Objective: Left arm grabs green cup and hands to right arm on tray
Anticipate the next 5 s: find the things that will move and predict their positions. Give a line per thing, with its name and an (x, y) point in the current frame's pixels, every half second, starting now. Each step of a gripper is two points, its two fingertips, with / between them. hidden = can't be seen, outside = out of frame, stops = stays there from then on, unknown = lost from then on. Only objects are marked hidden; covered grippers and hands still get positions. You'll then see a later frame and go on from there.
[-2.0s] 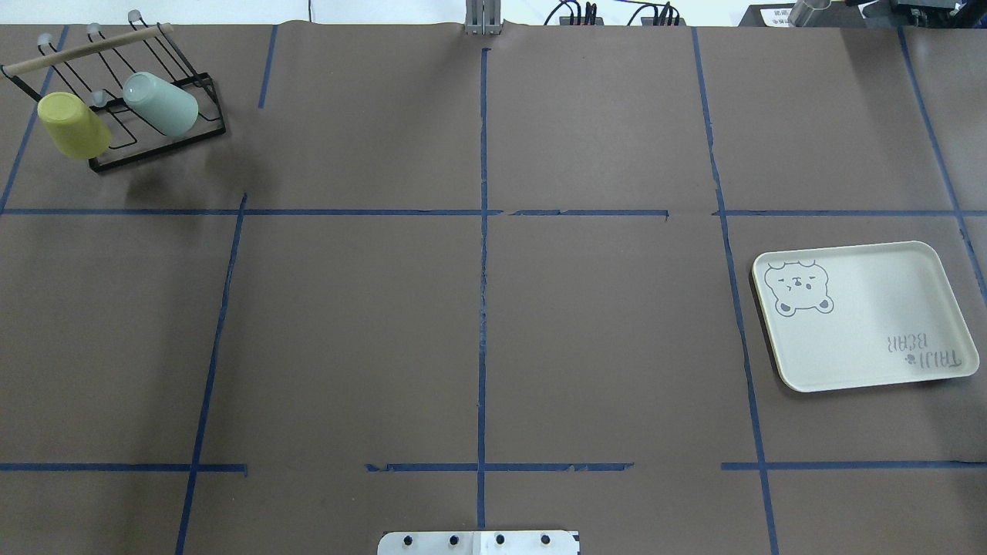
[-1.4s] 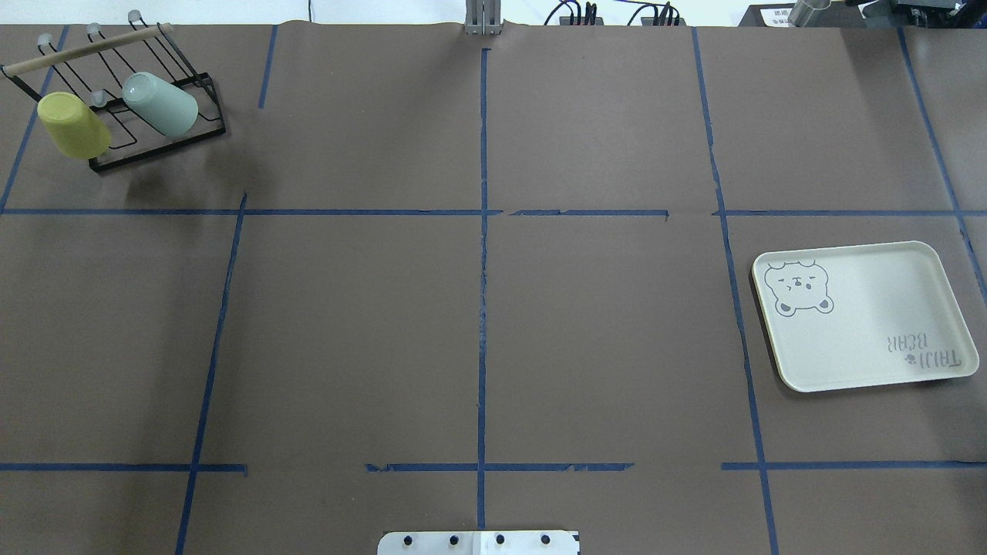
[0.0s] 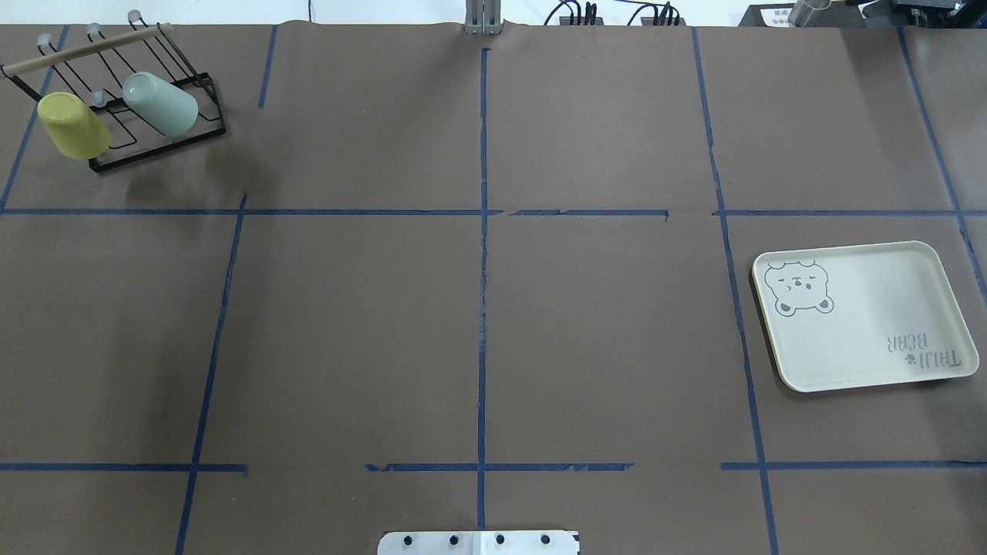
robot's left gripper: outside outside (13, 76)/(75, 69) (80, 72)/(137, 65) (112, 92)/(167, 87) (117, 98)/(172, 93) (128, 91)/(183, 87) (132, 89)/(187, 85) (131, 92)/(186, 88) (132, 92)/(185, 90) (141, 93)/(180, 92)

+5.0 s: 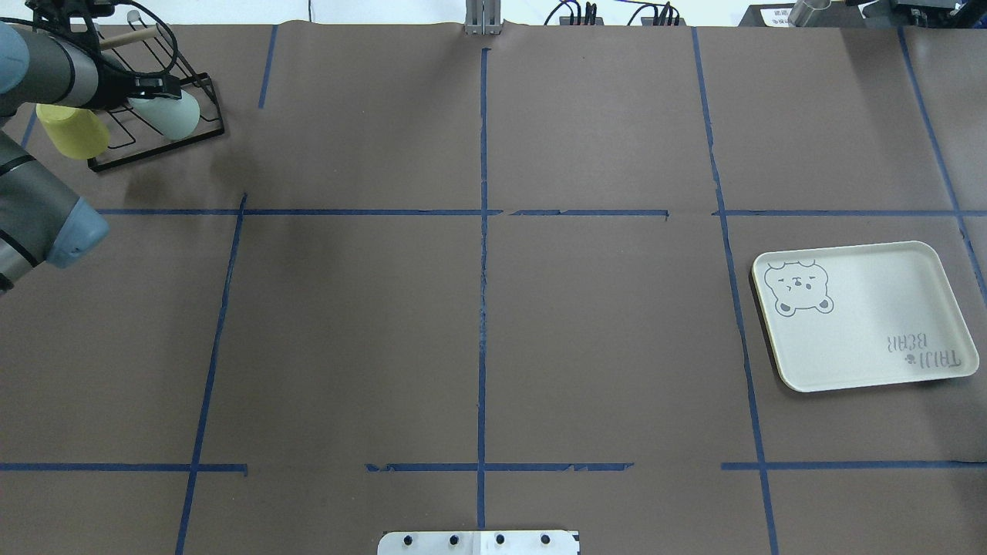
pale green cup: (163, 111) (158, 100) (137, 78) (115, 54) (202, 94) (292, 141) (374, 176) (430, 200) (456, 236) (469, 251) (479, 262)
robot's left gripper: (140, 93)/(179, 92) (134, 82)/(175, 84) (85, 35)/(135, 41) (66, 19)/(120, 20) (172, 77)/(216, 65) (264, 132)/(301, 112) (346, 174)/(376, 145) (404, 203)/(426, 167) (433, 234)/(450, 199) (450, 262)/(464, 229) (458, 265)/(471, 229)
robot's right gripper: outside outside outside outside outside (936, 219)/(980, 214) (842, 198)/(877, 206) (764, 196)/(784, 219) (694, 223)/(695, 255) (635, 251)/(627, 289) (588, 268)/(580, 307)

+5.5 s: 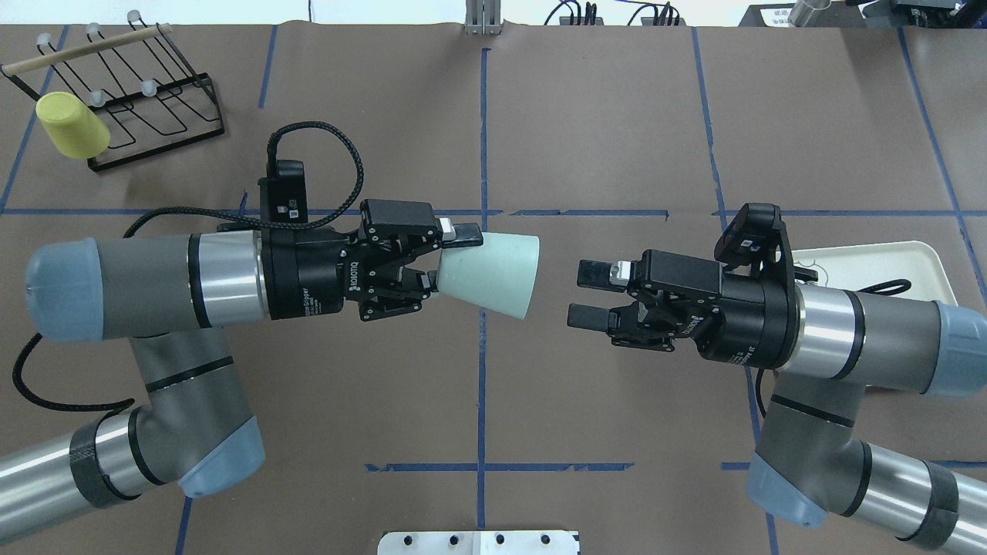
pale green cup: (489, 273) (502, 296) (507, 304) (509, 305) (508, 305) (508, 303) (509, 301) (515, 295) (539, 263) (608, 230) (731, 212)
robot's left gripper: (469, 274)/(481, 235) (482, 295)/(495, 257) (488, 302)/(502, 264) (489, 305)/(503, 267) (489, 305)/(502, 268) (488, 305)/(502, 267) (470, 296)/(488, 242) (433, 230)/(450, 175) (374, 196)/(406, 154) (261, 160)/(311, 135) (109, 143)/(176, 151)
robot's right gripper: (576, 274)/(567, 312) (569, 266)/(559, 306) (542, 254)/(536, 295) (528, 252)/(523, 291) (515, 262)/(514, 281) (511, 272)/(511, 279) (510, 280)/(510, 282) (512, 281)/(512, 282) (529, 244)/(530, 245) (582, 212)/(584, 213) (691, 196)/(694, 197)

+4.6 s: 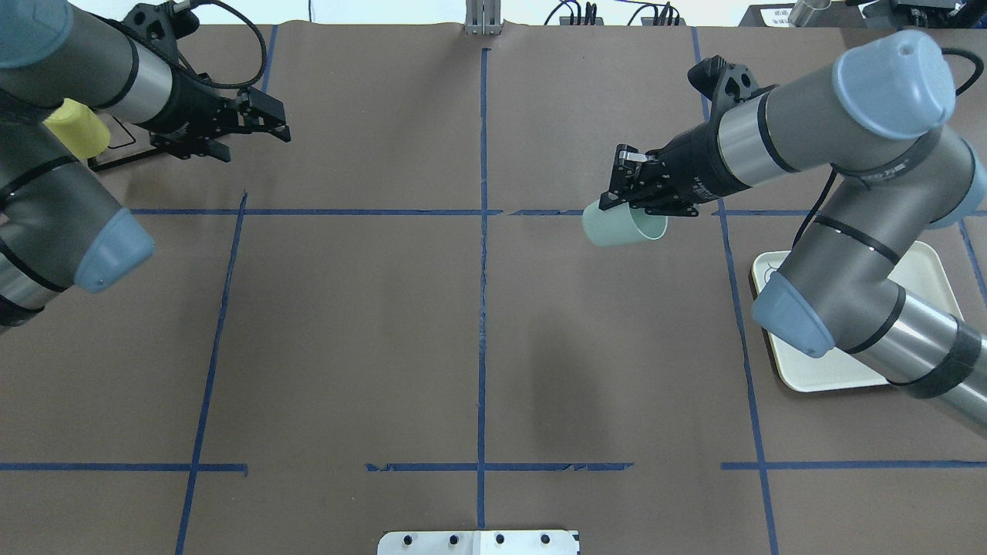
pale green cup: (625, 222) (766, 208) (918, 224) (957, 258) (946, 278) (915, 290) (884, 302) stops
robot's left gripper: (230, 154)/(285, 136) (61, 139)/(128, 154) outside outside outside outside outside outside outside outside outside
robot's right gripper: (602, 206)/(604, 207) (729, 198)/(732, 198) (880, 220)/(883, 220) (939, 259)/(942, 258) (922, 277)/(924, 277) (872, 298)/(875, 297) (844, 300)/(871, 297) (845, 282)/(904, 274) (947, 271)/outside outside outside

